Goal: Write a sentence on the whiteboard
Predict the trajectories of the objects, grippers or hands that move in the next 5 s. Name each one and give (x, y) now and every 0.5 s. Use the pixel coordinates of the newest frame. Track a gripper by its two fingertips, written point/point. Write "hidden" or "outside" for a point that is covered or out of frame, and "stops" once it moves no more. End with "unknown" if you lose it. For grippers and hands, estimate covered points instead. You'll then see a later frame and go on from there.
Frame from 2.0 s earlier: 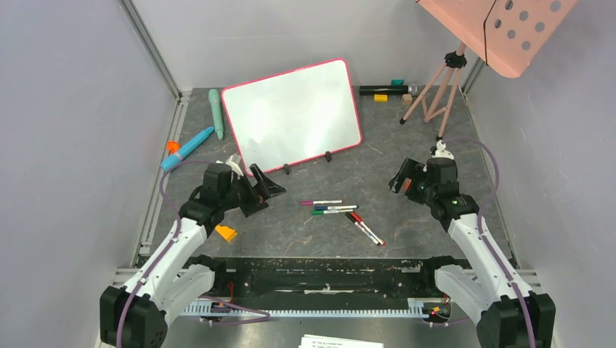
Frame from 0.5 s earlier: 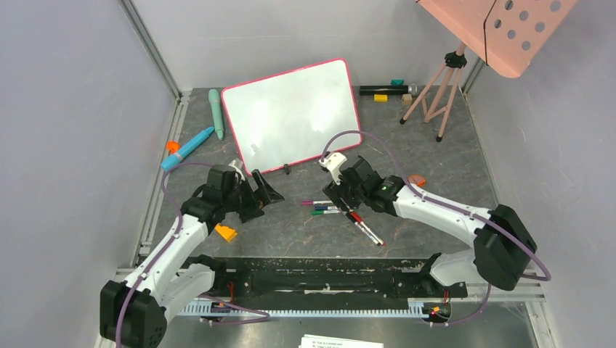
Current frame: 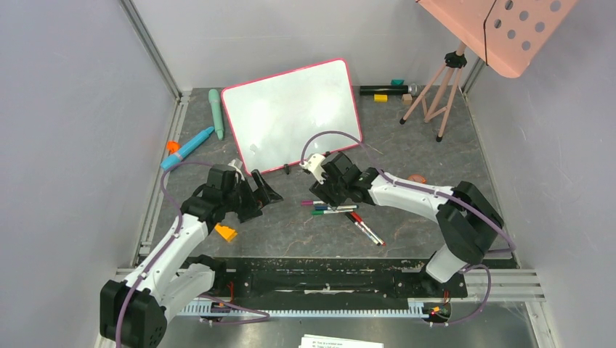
magenta marker with white barrel: (322, 202) (322, 202) (320, 190) (312, 184) (304, 186) (303, 184) (305, 181) (311, 163) (313, 158) stops
magenta marker cap: (307, 203) (307, 203) (306, 183) (298, 176) (289, 176) (288, 174) (290, 172) (291, 157) (291, 153) stops
robot's left gripper: (262, 212)/(281, 198) (261, 211)/(280, 197) (263, 206)/(281, 191) (278, 191)/(291, 171) (287, 176)/(293, 166) (288, 173)/(290, 169) (288, 170)/(289, 168) (291, 154)/(291, 151) (293, 151)/(293, 148) stops
robot's right gripper: (327, 200)/(336, 187) (328, 203)/(334, 192) (329, 196)/(330, 195) (316, 189)/(317, 188) (307, 189)/(307, 189) (306, 188)/(306, 188) (300, 193)/(312, 176) (309, 161)/(319, 153) (304, 158)/(310, 154) (300, 161)/(304, 158) (300, 160)/(305, 156)

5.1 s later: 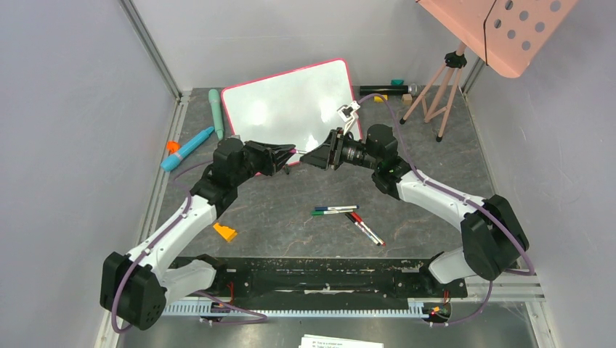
magenta marker with white barrel: (313, 156) (313, 156) (313, 156) (313, 157) (313, 157) (324, 162) (352, 173) (365, 178) (367, 179) (366, 178) (364, 174)
magenta marker cap: (291, 151) (291, 151) (291, 152) (291, 153) (291, 153) (292, 160) (295, 176) (302, 204) (289, 209) (259, 206) (240, 204)
robot's left gripper: (294, 149)/(294, 146) (292, 151)/(292, 148) (294, 152)/(294, 150) (294, 151)/(294, 149) (294, 150)/(294, 147) (292, 157)/(292, 154) (288, 168)/(289, 166) (304, 206)/(307, 205) (296, 212)/(299, 212) (250, 205)/(253, 205) (234, 209)/(243, 205)
robot's right gripper: (300, 159)/(305, 157) (304, 158)/(311, 155) (302, 156)/(305, 154) (301, 157)/(305, 154) (304, 155)/(304, 155) (319, 164)/(320, 164) (348, 177)/(349, 177) (360, 177)/(361, 176) (361, 177)/(362, 177) (361, 176)/(362, 176) (360, 172)/(361, 171)

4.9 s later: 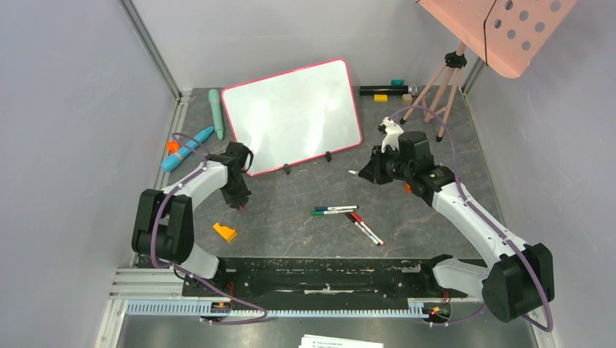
pink-framed whiteboard: (294, 116) (294, 116) (294, 116) (294, 116) (294, 116) (294, 116) (294, 116) (294, 115) (306, 128) (311, 137) (312, 139)
magenta marker with white barrel: (365, 175) (364, 171) (361, 164) (362, 162) (362, 162) (359, 158) (356, 152) stops
robot's left gripper: (238, 207)/(241, 206) (227, 204)/(246, 196) (225, 163)/(249, 154) (222, 140)/(236, 130) (237, 123)/(242, 117) (235, 130)/(243, 123) (244, 128)/(247, 124) (250, 123)/(250, 123) (264, 140)/(264, 140) (264, 148)/(264, 148) (265, 153)/(265, 153)
robot's right gripper: (360, 173)/(361, 173) (359, 169)/(359, 169) (355, 161)/(356, 161) (356, 159)/(357, 159) (356, 161)/(357, 160) (353, 156)/(354, 156) (351, 150)/(351, 150) stops

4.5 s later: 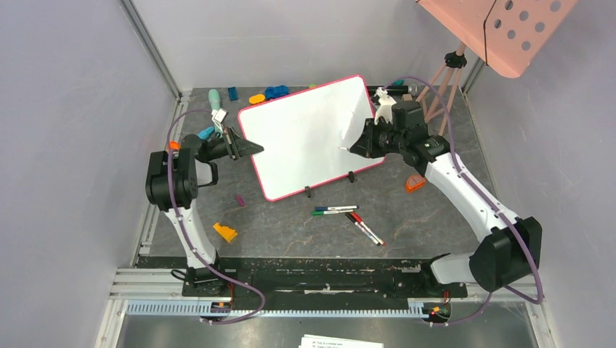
magenta marker with white barrel: (357, 151) (358, 151) (359, 151) (359, 150) (359, 148) (365, 136) (396, 113) (388, 109) (383, 102) (381, 107) (382, 113)
robot's left gripper: (264, 148)/(264, 148) (265, 153)/(265, 153) (267, 150)/(267, 150) (264, 163)/(272, 168) (256, 167)/(268, 171) (243, 162)/(258, 158) (232, 168)/(245, 154) (231, 162)/(242, 146) (229, 163)/(241, 148) (255, 165)/(269, 153) (254, 161)/(269, 152)
robot's right gripper: (352, 149)/(353, 149) (353, 151)/(354, 150) (353, 150)/(354, 150) (354, 149)/(355, 148) (355, 147)/(355, 147) (357, 132)/(358, 132) (392, 107)/(393, 107) (380, 106)/(381, 106) (374, 98)/(375, 99) (368, 101)/(369, 101) (367, 113)/(367, 114)

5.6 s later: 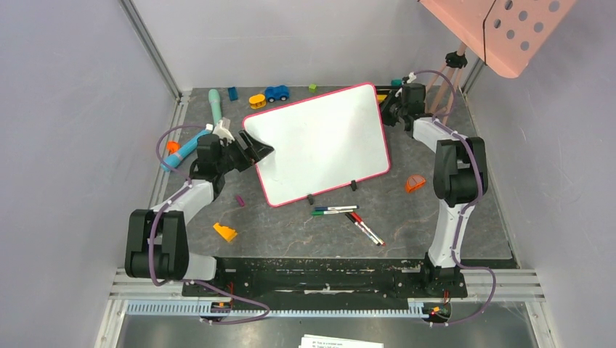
pink-framed whiteboard: (317, 143) (319, 146) (326, 149) (329, 151) (332, 153) (332, 153) (332, 153) (330, 151) (325, 149) stops
magenta marker with white barrel: (386, 116) (390, 119) (400, 116) (406, 123) (411, 132) (419, 145) (410, 162) (404, 158) (397, 151) (397, 147) (410, 145)
robot's left gripper: (259, 156)/(272, 148) (261, 153)/(275, 146) (245, 150)/(260, 142) (240, 153)/(255, 145) (245, 156)/(259, 149) (251, 153)/(264, 147) (257, 148)/(269, 142) (260, 148)/(271, 142) (259, 155)/(270, 149) (255, 159)/(268, 153) (244, 162)/(260, 155)
robot's right gripper: (369, 114)/(369, 114) (372, 117)/(373, 117) (389, 111)/(390, 112) (395, 118)/(396, 119) (405, 130)/(406, 130) (417, 141)/(418, 142) (407, 162)/(408, 163) (405, 162)/(406, 163) (401, 152)/(402, 152) (400, 145)/(401, 145) (412, 140)/(413, 140)

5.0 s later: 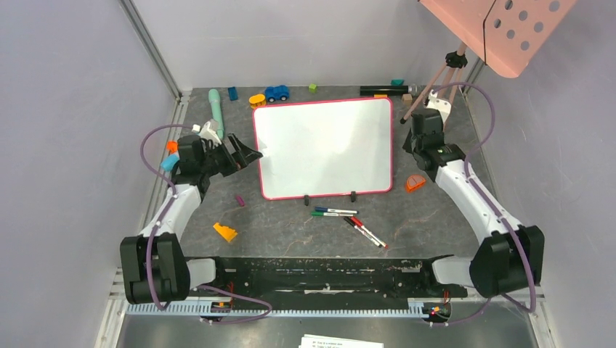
magenta marker with white barrel: (410, 145) (407, 143) (401, 137) (392, 118) (387, 114) (382, 111) (373, 108) (346, 118) (319, 128) (295, 137) (299, 138)
robot's left gripper: (245, 162)/(260, 155) (246, 163)/(261, 156) (254, 157)/(266, 150) (250, 155)/(263, 150) (258, 166)/(264, 158) (262, 162)/(265, 160) (273, 164)/(274, 164) (276, 170)/(277, 170) (278, 173)/(278, 173) (282, 180)/(282, 180) (284, 180)/(284, 180)
robot's right gripper: (412, 140)/(413, 141) (405, 138)/(406, 138) (398, 131)/(400, 131) (387, 114)/(389, 114) (384, 108)/(385, 108) (380, 106)/(381, 106) (372, 103)/(373, 103) (355, 109)/(356, 108) (321, 128)/(322, 128) (292, 133)/(293, 132) (296, 134)/(297, 134)

